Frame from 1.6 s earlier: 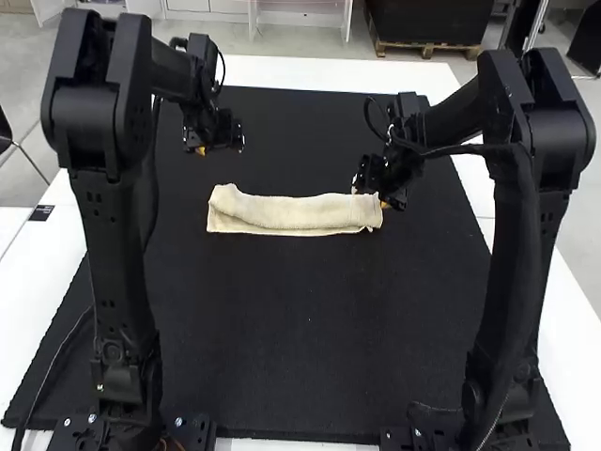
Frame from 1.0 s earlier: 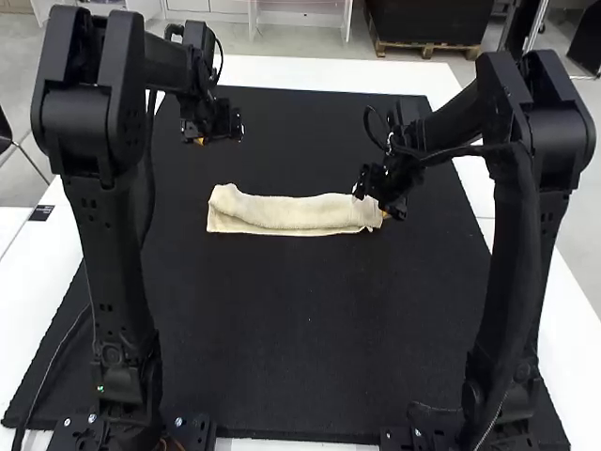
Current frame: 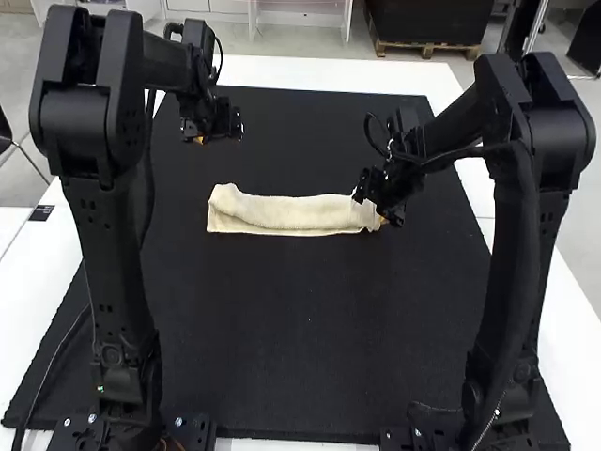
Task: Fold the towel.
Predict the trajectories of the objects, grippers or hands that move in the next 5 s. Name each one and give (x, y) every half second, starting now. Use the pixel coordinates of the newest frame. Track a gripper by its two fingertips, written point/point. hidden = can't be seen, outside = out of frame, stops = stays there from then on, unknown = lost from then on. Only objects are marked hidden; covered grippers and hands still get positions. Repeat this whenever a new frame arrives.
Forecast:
robot's left gripper: (202, 139)/(237, 132) (201, 128)/(236, 121) (201, 128)/(236, 121) (201, 128)/(236, 121) (201, 128)/(236, 121) (201, 128)/(236, 121) (201, 128)/(237, 121) (201, 128)/(237, 121) (191, 109)/(228, 100) (186, 90)/(224, 79) (181, 80)/(221, 69)
robot's right gripper: (352, 199)/(378, 211) (346, 200)/(371, 211) (347, 197)/(371, 209) (363, 194)/(388, 207) (356, 202)/(381, 213) (356, 198)/(379, 208) (357, 202)/(376, 210) (363, 209)/(363, 209) (364, 210)/(364, 210) (369, 212)/(369, 212) (381, 207)/(381, 207)

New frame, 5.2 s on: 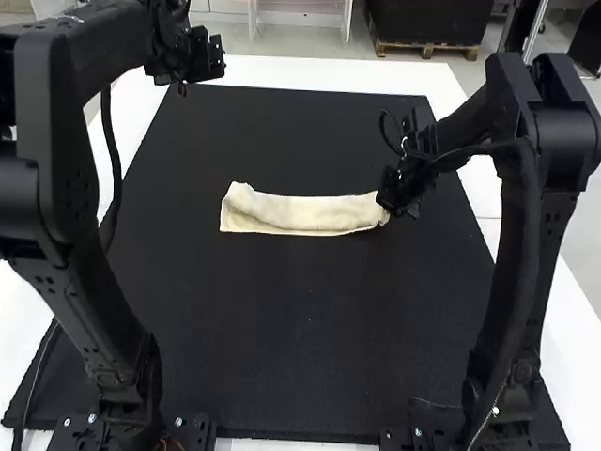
cream towel: (302, 212) (300, 211) (297, 210) (294, 209) (289, 209) (283, 209) (279, 209) (276, 208) (273, 208) (270, 207) (267, 206)
robot's left gripper: (180, 73)/(220, 60) (175, 61)/(216, 47) (173, 71)/(215, 57) (171, 64)/(213, 48) (163, 63)/(206, 45) (152, 56)/(196, 34) (144, 51)/(187, 26) (141, 49)/(185, 22) (139, 49)/(181, 20) (139, 51)/(182, 21) (140, 58)/(183, 28)
robot's right gripper: (381, 203)/(381, 203) (383, 187)/(383, 187) (366, 188)/(366, 188) (353, 187)/(353, 187) (330, 179)/(330, 179) (313, 184)/(313, 184) (290, 189)/(290, 189) (288, 191)/(288, 191) (274, 181)/(274, 181) (267, 185)/(267, 185) (254, 183)/(254, 183)

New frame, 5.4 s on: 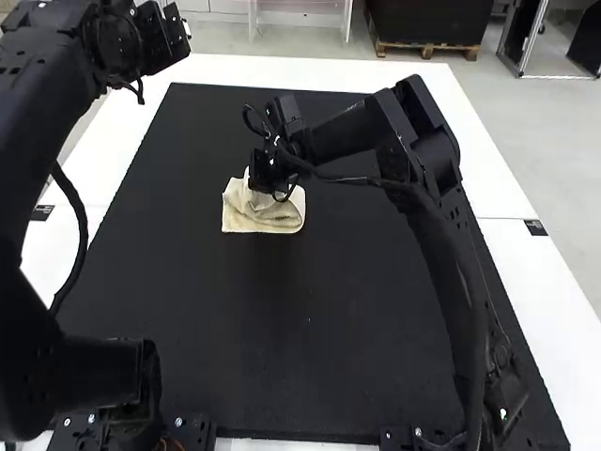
robot's right gripper: (246, 179)/(246, 179) (235, 179)/(253, 181) (223, 168)/(251, 172) (234, 168)/(248, 170) (257, 147)/(257, 147) (251, 148)/(259, 150) (251, 152)/(251, 152) (253, 152)/(253, 152) (251, 165)/(251, 165) (250, 166)/(250, 166) (252, 186)/(252, 186)

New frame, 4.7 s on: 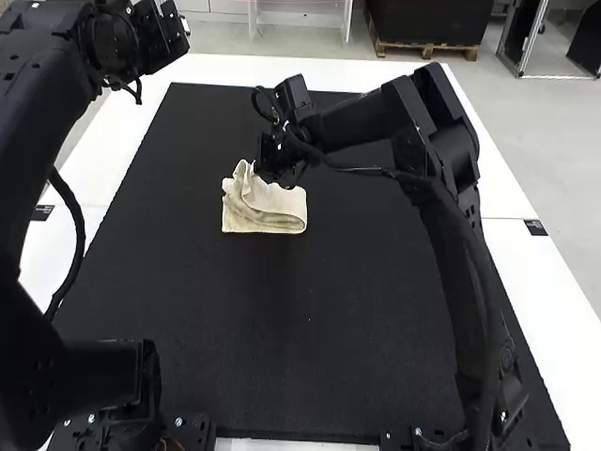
robot's left gripper: (141, 61)/(183, 29) (141, 61)/(183, 29) (141, 62)/(183, 29) (141, 62)/(183, 29) (141, 63)/(183, 30) (141, 63)/(183, 30) (140, 64)/(181, 31) (142, 80)/(183, 47) stops
robot's right gripper: (250, 166)/(250, 166) (252, 188)/(252, 188) (247, 179)/(247, 179) (232, 184)/(232, 184) (221, 192)/(221, 192) (213, 199)/(213, 199) (219, 190)/(219, 190) (219, 196)/(219, 196) (218, 193)/(218, 193) (223, 191)/(223, 191) (219, 178)/(219, 178)

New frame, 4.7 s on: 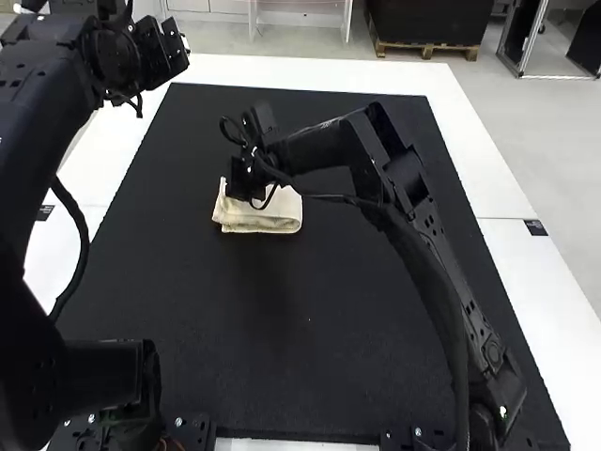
robot's left gripper: (142, 80)/(183, 47) (142, 80)/(183, 47) (142, 80)/(183, 47) (142, 79)/(183, 46) (138, 68)/(179, 35) (130, 57)/(172, 22) (116, 38)/(161, 0) (116, 23)/outside (113, 15)/outside (101, 31)/outside (112, 53)/(162, 22)
robot's right gripper: (222, 187)/(222, 187) (218, 176)/(218, 176) (219, 159)/(219, 159) (260, 92)/(260, 92) (309, 67)/(309, 67) (384, 45)/(384, 45) (432, 45)/(432, 45) (459, 24)/(459, 24) (486, 11)/(486, 11) (499, 21)/(499, 21) (538, 11)/(538, 11)

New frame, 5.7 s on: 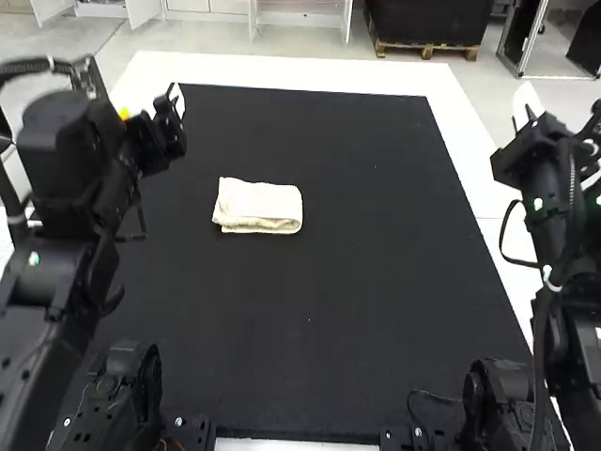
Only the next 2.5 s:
robot's left gripper: (129, 113)/(175, 89) (124, 128)/(171, 107) (126, 132)/(175, 118) (123, 112)/(176, 107) (138, 153)/(189, 155) (143, 188)/(191, 189)
robot's right gripper: (527, 81)/(527, 81) (519, 104)/(519, 104) (510, 105)/(510, 105) (496, 111)/(496, 111) (485, 146)/(490, 146) (462, 178)/(493, 183)

